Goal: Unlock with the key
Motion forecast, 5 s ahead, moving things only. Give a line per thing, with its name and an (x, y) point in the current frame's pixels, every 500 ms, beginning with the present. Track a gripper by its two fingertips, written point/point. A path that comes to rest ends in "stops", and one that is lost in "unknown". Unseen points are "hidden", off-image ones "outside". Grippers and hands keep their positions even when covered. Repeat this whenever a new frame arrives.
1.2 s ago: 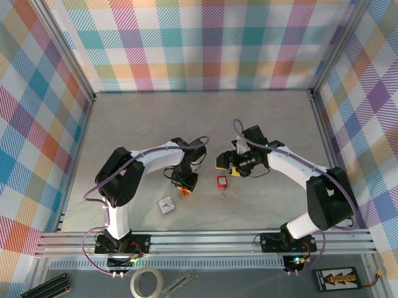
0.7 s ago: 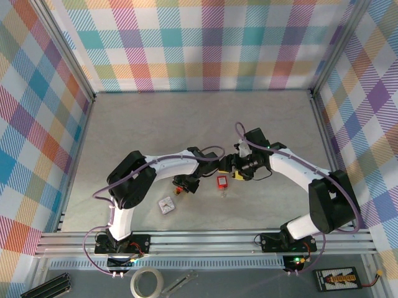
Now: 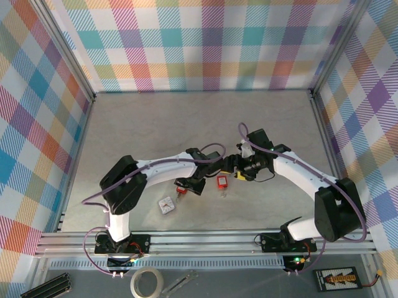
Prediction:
red padlock with key: (183, 186) (184, 185) (184, 185) (184, 186) (189, 185) (196, 185) (200, 187) (202, 185) (198, 182) (194, 180) (193, 178)
robot's left gripper: (181, 184)/(194, 189) (172, 179)/(188, 181) (176, 183)/(189, 185) (180, 187)/(187, 189) (186, 184)/(193, 186) (193, 185)/(199, 188) (199, 186)/(205, 189) (198, 186)/(204, 187) (190, 186)/(197, 187) (186, 179)/(196, 180) (173, 154)/(196, 153)
robot's right gripper: (221, 171)/(234, 176) (224, 171)/(237, 175) (226, 175)/(240, 180) (226, 176)/(240, 180) (221, 170)/(235, 175) (213, 165)/(224, 172) (225, 160)/(237, 168) (230, 163)/(243, 171) (231, 163)/(243, 171) (232, 163)/(244, 170) (240, 160)/(257, 166)

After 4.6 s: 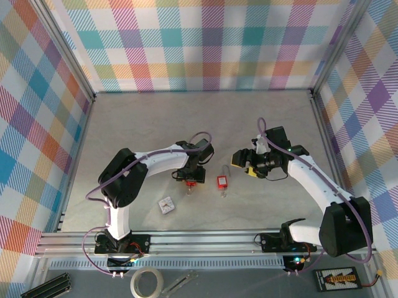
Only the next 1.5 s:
robot's left gripper: (185, 179)/(198, 180) (160, 145)/(183, 143) (118, 159)/(141, 154) (127, 153)/(148, 152)
robot's right gripper: (232, 164)/(245, 171) (250, 154)/(270, 159) (277, 155)/(298, 161) (269, 150)/(290, 152)

